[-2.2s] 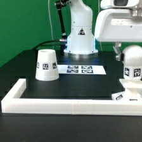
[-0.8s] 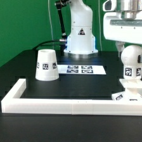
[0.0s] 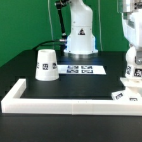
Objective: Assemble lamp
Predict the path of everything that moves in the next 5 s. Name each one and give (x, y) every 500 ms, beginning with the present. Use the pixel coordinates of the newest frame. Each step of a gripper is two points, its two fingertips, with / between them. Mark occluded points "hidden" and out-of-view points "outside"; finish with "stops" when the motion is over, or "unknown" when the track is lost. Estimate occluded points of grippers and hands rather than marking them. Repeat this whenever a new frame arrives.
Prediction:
gripper: (135, 58)/(140, 63) (132, 58)/outside (128, 59)/outside (125, 60)/outside (123, 62)/outside (125, 62)/outside (133, 63)/outside (135, 63)/(138, 59) (134, 62)/(138, 59) (126, 62)/(141, 60) (124, 61)/outside

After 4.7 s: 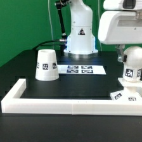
white lamp bulb: (134, 63) (134, 63) (134, 63) (134, 63) (135, 63) (133, 63) (131, 64) (130, 64) stops
white lamp base: (130, 93) (131, 92) (131, 92) (131, 92) (131, 92) (130, 92) (128, 92) (127, 92) stops
gripper: (125, 61)/outside (123, 60)/outside (123, 60)/outside (125, 59)/outside (130, 58)/outside (136, 58)/(141, 64) (135, 58)/outside (131, 59)/outside (126, 60)/outside (119, 63)/outside (118, 63)/outside

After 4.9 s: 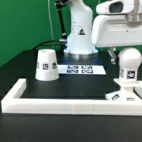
white lamp bulb: (129, 64) (129, 64) (129, 64) (129, 64) (129, 65) (129, 65) (130, 65) (131, 65) (132, 64) (134, 64) (135, 64)
white lamp base: (127, 93) (127, 93) (127, 93) (127, 93) (127, 93) (128, 93) (129, 93) (130, 93) (131, 93) stops
gripper: (118, 63)/outside (119, 64)/(139, 61) (122, 64)/(135, 60) (125, 65)/(130, 60) (124, 64)/(130, 61) (120, 64)/(135, 61) (119, 62)/(140, 62) (119, 62)/outside (123, 60)/outside (127, 60)/outside (134, 59)/outside

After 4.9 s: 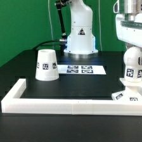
white lamp bulb: (135, 64) (134, 64) (132, 64) stops
gripper: (132, 59)/outside (138, 59)/(140, 64) (137, 58)/outside (132, 59)/outside (125, 61)/outside (119, 63)/outside (118, 64)/outside (122, 65)/(141, 61) (128, 65)/(138, 60) (129, 64)/(137, 60) (126, 63)/(140, 61)

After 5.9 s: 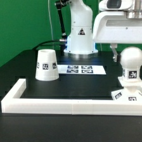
white lamp bulb: (132, 64) (130, 64) (129, 64) (129, 64) (130, 65) (126, 64) (124, 64) stops
white lamp base: (130, 92) (128, 92) (126, 92) (127, 92) (127, 93) (124, 93) (122, 93) stops
gripper: (120, 61)/outside (119, 61)/outside (120, 61)/(141, 64) (120, 59)/outside (120, 60)/outside (106, 55)/(132, 56) (80, 45)/(105, 45) (80, 45)/(104, 46) (60, 46)/(82, 46) (51, 45)/(73, 45) (52, 46)/(73, 46)

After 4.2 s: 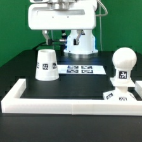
white conical lampshade: (47, 66) (47, 66) (47, 66) (47, 66) (47, 66) (47, 66) (47, 66) (49, 65) (56, 60) (65, 55) (72, 49)
gripper: (52, 45)/(74, 45) (51, 45)/(73, 45) (51, 47)/(72, 47) (51, 48)/(70, 49) (49, 50)/(69, 50) (48, 55)/(67, 55) (52, 55)/(63, 56) (57, 55)/(59, 55) (59, 54)/(60, 54) (76, 43)/(77, 43) (90, 29)/(91, 29)

